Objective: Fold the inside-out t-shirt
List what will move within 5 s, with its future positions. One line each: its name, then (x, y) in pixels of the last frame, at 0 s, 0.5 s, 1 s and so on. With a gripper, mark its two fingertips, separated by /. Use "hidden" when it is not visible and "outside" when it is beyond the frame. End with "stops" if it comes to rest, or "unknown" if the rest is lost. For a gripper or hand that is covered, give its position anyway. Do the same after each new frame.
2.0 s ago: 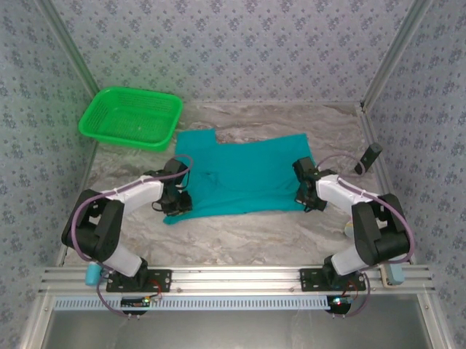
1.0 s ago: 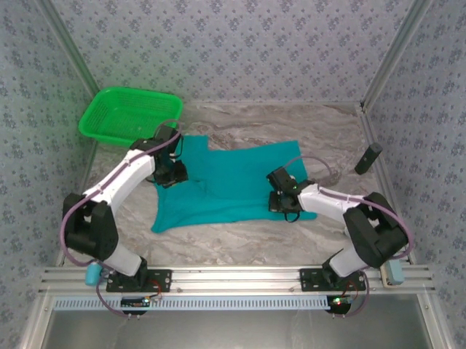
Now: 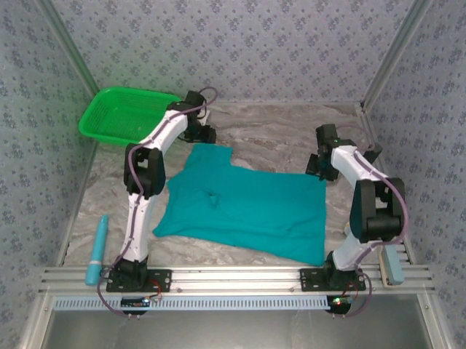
robot's left gripper: (200, 142)/(211, 142) (192, 145)/(205, 144) (202, 147)/(210, 146) (203, 147)/(203, 147) (209, 143)/(210, 143) (195, 171)/(195, 172) (174, 180)/(187, 183) (174, 188)/(185, 182) (175, 187)/(185, 182) (175, 190)/(185, 186) (174, 190)/(185, 186)
robot's right gripper: (312, 172)/(324, 176) (315, 174)/(328, 177) (317, 176)/(327, 178) (316, 169)/(316, 170) (314, 171)/(315, 171) (322, 192)/(323, 193) (321, 202)/(329, 207) (226, 175)/(234, 172) (204, 184)/(211, 181) (205, 188)/(206, 188) (212, 227)/(213, 223)

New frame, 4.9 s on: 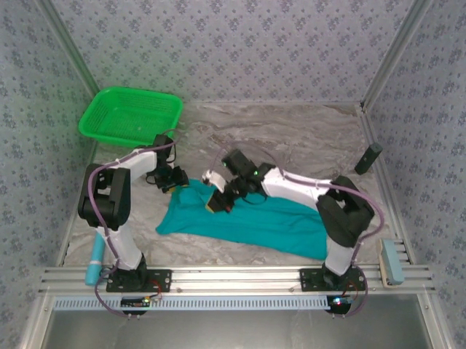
teal t-shirt: (247, 217) (247, 217) (247, 217) (247, 218) (246, 219) (246, 219) (245, 216) (246, 212) (246, 212) (232, 195) (246, 185)
robot's left gripper: (175, 190)/(185, 186) (173, 191)/(184, 187) (174, 194)/(185, 190) (172, 194)/(183, 190) (173, 195)/(185, 192) (175, 191)/(186, 189) (166, 199)/(177, 196) (154, 203)/(166, 199) (182, 189)/(194, 190) (179, 217)/(191, 219) (227, 231)/(239, 234)
robot's right gripper: (207, 208)/(207, 208) (206, 204)/(212, 193) (202, 200)/(204, 197) (194, 213)/(195, 211) (215, 214)/(220, 205) (292, 202)/(302, 204) (307, 207)/(313, 210) (300, 182)/(308, 186) (306, 198)/(318, 207) (288, 163)/(296, 168) (246, 132)/(255, 136)

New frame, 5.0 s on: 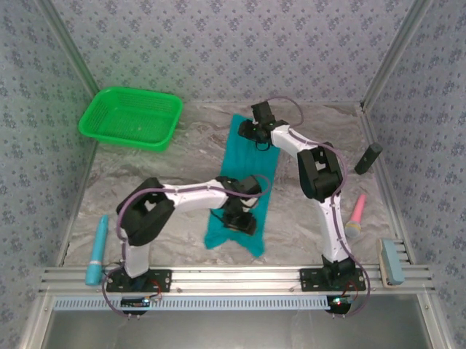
teal t-shirt: (246, 185) (255, 182) (256, 182) (256, 181) (256, 181) (256, 181) (256, 186) (257, 206) (256, 224) (257, 224) (262, 218)
robot's left gripper: (238, 231)/(249, 234) (259, 218)/(270, 224) (215, 208)/(231, 228) (222, 217)/(227, 245) (231, 224)/(227, 248) (234, 230)/(229, 248) (232, 243)/(230, 248) (234, 260)/(234, 261) (230, 228)/(230, 229) (240, 192)/(241, 192) (246, 181)/(247, 181)
robot's right gripper: (243, 131)/(252, 134) (272, 132)/(284, 136) (249, 161)/(262, 161) (246, 161)/(259, 159) (276, 227)/(275, 210) (288, 248)/(280, 231) (279, 239)/(279, 239) (280, 258)/(280, 257) (282, 234)/(282, 234) (286, 213)/(286, 212) (294, 194)/(295, 194)

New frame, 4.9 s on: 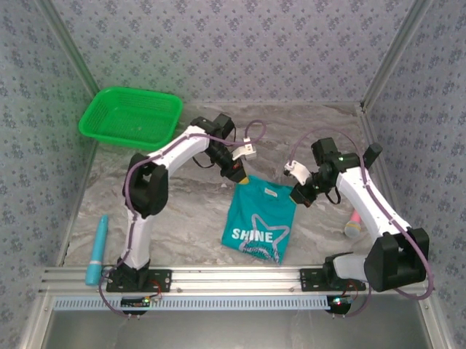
teal t-shirt: (261, 220) (266, 214) (266, 214) (266, 214) (265, 214) (264, 213) (262, 212) (262, 211) (256, 204) (251, 199) (249, 198)
robot's left gripper: (246, 182)/(246, 182) (230, 161)/(237, 167) (240, 173)/(249, 174) (245, 178)/(256, 177) (244, 175)/(255, 176) (249, 176)/(260, 177) (243, 177)/(251, 178) (246, 175)/(246, 175) (236, 170)/(237, 170) (217, 175)/(217, 175) (199, 184)/(209, 182)
robot's right gripper: (292, 198)/(292, 197) (304, 177)/(321, 174) (299, 184)/(313, 190) (294, 195)/(305, 202) (295, 194)/(300, 198) (293, 187)/(297, 191) (292, 187)/(297, 191) (288, 179)/(289, 179) (277, 167)/(277, 167) (260, 160)/(260, 160) (259, 161)/(268, 162)

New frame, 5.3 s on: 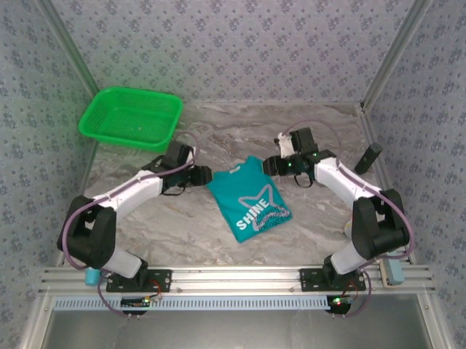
teal t-shirt: (249, 198) (246, 205) (245, 207) (245, 207) (245, 207) (245, 207) (245, 201) (242, 200) (239, 201) (236, 201) (236, 207)
robot's left gripper: (199, 179)/(210, 177) (209, 192)/(220, 190) (201, 171)/(220, 166) (187, 159)/(211, 155) (202, 180)/(222, 174) (213, 180)/(225, 176) (224, 175)/(225, 175) (215, 127)/(216, 127) (219, 213)/(219, 214) (213, 206)/(214, 207) (208, 185)/(209, 186)
robot's right gripper: (264, 168)/(275, 167) (266, 214)/(274, 213) (273, 169)/(293, 170) (269, 171)/(286, 173) (263, 170)/(274, 173) (263, 174)/(268, 175) (261, 170)/(262, 170) (263, 117)/(263, 117) (265, 200)/(266, 200) (261, 197)/(261, 197) (252, 174)/(252, 174)

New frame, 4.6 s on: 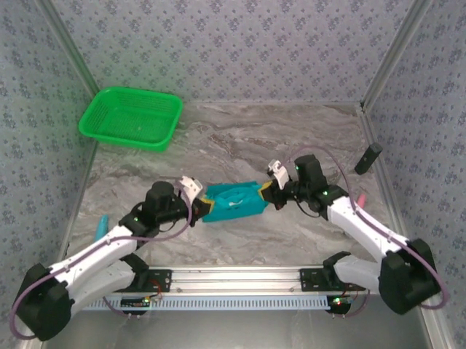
teal t-shirt: (235, 201) (236, 208) (238, 215) (240, 221) (242, 228) (242, 176) (241, 178) (242, 199) (240, 191) (239, 185) (240, 180)
robot's left gripper: (213, 201)/(213, 202) (207, 181)/(208, 181) (218, 198)/(218, 199) (211, 219)/(211, 220) (215, 221)/(216, 221) (222, 160)/(222, 161) (218, 186)/(218, 186) (220, 191)/(220, 191) (217, 184)/(217, 184) (215, 174)/(216, 174) (214, 173)/(219, 174)
robot's right gripper: (259, 191)/(259, 191) (251, 172)/(251, 172) (258, 195)/(258, 195) (262, 208)/(262, 208) (269, 215)/(269, 215) (262, 150)/(262, 150) (267, 177)/(268, 177) (272, 187)/(272, 187) (264, 174)/(264, 174) (260, 169)/(261, 169) (262, 168)/(264, 168)

